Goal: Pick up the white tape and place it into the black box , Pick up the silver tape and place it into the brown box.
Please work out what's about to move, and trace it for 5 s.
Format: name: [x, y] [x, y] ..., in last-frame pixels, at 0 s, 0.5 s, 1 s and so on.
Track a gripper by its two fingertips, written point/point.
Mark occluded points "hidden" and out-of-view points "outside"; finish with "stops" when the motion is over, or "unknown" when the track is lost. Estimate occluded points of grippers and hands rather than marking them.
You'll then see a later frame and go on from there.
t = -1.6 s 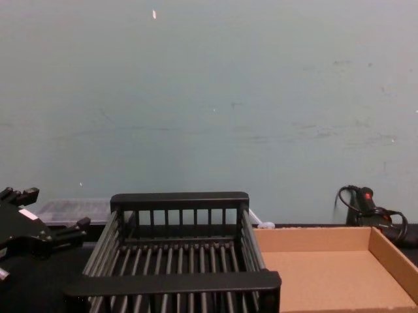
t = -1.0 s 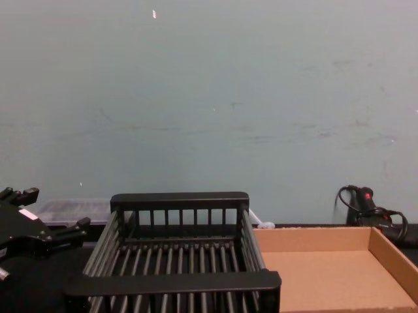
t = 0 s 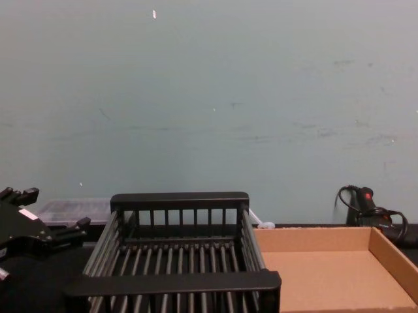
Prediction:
white tape roll: hidden hidden [417, 310] [415, 294] [401, 268] [372, 251] [340, 237] [305, 223] [276, 211] [251, 202] [231, 203]
robot's right gripper: outside outside outside outside outside [396, 224]/[402, 223] [358, 211]/[363, 209] [324, 196]/[330, 195] [296, 186]/[301, 184] [273, 179]/[278, 177] [255, 180]/[260, 178]

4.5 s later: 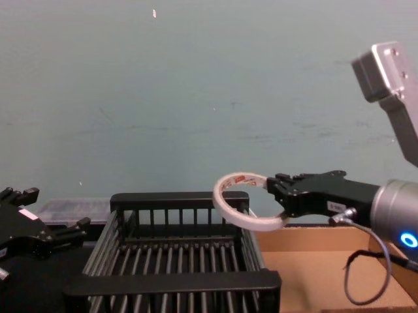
white tape roll: [251, 202] [231, 203] [219, 207] [208, 211] [197, 216] [195, 242] [192, 268] [191, 275] stops
robot's right gripper: [273, 179]/[278, 177] [255, 180]/[260, 178] [232, 182]/[237, 180] [219, 186]/[224, 184] [217, 192]/[222, 190] [217, 191]/[222, 189] [212, 193]/[224, 187] [201, 196]/[233, 183] [204, 196]/[246, 179] [216, 194]/[261, 176] [237, 197]/[284, 180]

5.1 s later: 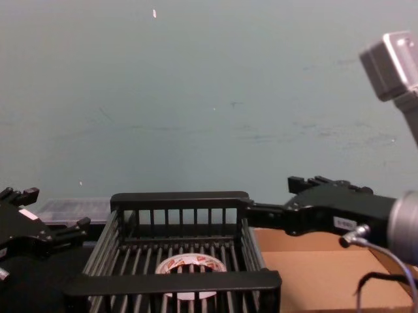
robot's right gripper: [243, 199]/[290, 181] [270, 214]/[318, 195] [294, 235]/[343, 212] [313, 262]/[361, 232] [305, 293]/[352, 260] outside/[343, 286] outside outside outside outside outside

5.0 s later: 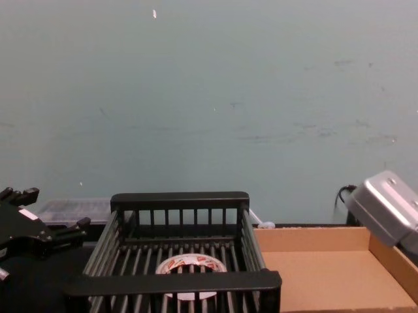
silver tape roll: hidden hidden hidden hidden hidden hidden hidden hidden hidden [295, 307] [316, 286]
robot's right gripper: outside outside outside outside outside outside outside outside outside [305, 306]/[316, 299] [327, 264]/[338, 260]

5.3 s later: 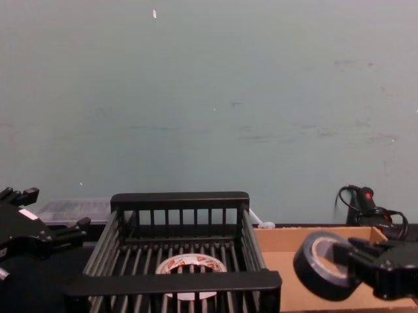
silver tape roll: [328, 265] [340, 241] [338, 238] [340, 245] [338, 255] [332, 263] [332, 267] [334, 282] stops
robot's right gripper: [338, 245]/[349, 242] [351, 226]/[362, 225] [351, 219]/[361, 220] [353, 230]/[362, 230] [349, 241]/[359, 240] [340, 249]/[349, 247] [341, 248]/[350, 247] [330, 250]/[359, 245] [319, 247]/[364, 240] [321, 239]/[369, 230] [335, 236]/[386, 227]

